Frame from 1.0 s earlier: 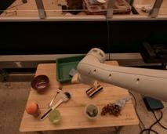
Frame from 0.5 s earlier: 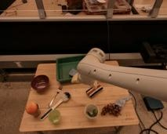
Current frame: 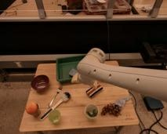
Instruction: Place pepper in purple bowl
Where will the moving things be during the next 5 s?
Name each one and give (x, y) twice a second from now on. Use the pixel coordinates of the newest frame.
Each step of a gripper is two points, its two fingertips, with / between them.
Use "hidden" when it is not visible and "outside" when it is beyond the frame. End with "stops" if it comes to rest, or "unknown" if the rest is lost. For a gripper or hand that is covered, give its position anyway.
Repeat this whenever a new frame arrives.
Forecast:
robot's right gripper: (93, 86)/(73, 81) (93, 86)/(73, 81) (93, 86)/(73, 81) (96, 87)/(76, 82) (102, 97)/(81, 92) (100, 106)/(79, 102) (99, 112)/(78, 107) (101, 115)/(81, 109) (102, 116)/(83, 110) (99, 115)/(85, 111) (101, 116)/(86, 111)

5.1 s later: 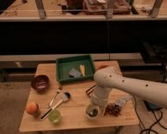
green pepper: (93, 113) (93, 113) (92, 108) (85, 90) (69, 71) (53, 66) (47, 69) (41, 71) (42, 74) (42, 79) (42, 83)
white cup: (92, 112) (92, 112) (90, 111) (87, 110) stops
robot's right gripper: (101, 116)/(87, 111) (97, 113)/(93, 112) (94, 109)/(93, 109) (88, 89)/(87, 89) (71, 71)/(69, 71) (49, 63)/(48, 63) (39, 65)/(37, 65) (41, 71)/(40, 70) (46, 75)/(40, 73) (53, 79)/(37, 73) (54, 79)/(37, 73)

